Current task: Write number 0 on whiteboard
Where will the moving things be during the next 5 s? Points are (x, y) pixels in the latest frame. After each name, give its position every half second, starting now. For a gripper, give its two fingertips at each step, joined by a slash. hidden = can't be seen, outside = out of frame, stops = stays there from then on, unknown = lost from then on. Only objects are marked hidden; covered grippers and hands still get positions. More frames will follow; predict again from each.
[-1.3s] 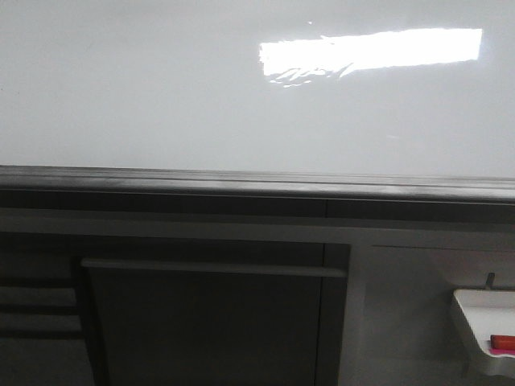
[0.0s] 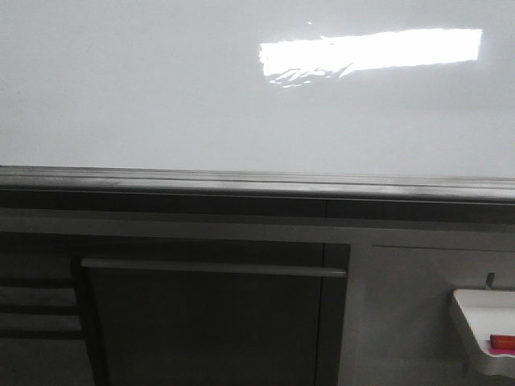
black whiteboard marker: hidden hidden (485, 50) (482, 63) (476, 56) (473, 56) (482, 72) (489, 74) (491, 72) (484, 65) (483, 82)
black robot gripper: outside outside outside (501, 27)/(511, 40) (490, 12)/(501, 27) (486, 10)/(498, 26) (505, 40)/(513, 51) outside outside (506, 31)/(513, 42) outside

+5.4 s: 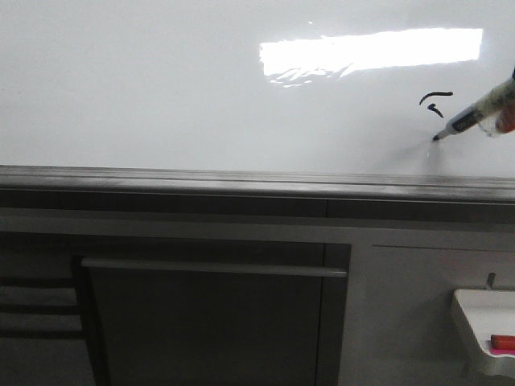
black whiteboard marker: (484, 109) (492, 105) (497, 79) (455, 50) (444, 39) (465, 50) hidden hidden hidden hidden hidden
black robot gripper: outside outside (508, 15)/(513, 23) outside outside (470, 2)/(482, 3) outside outside outside outside outside

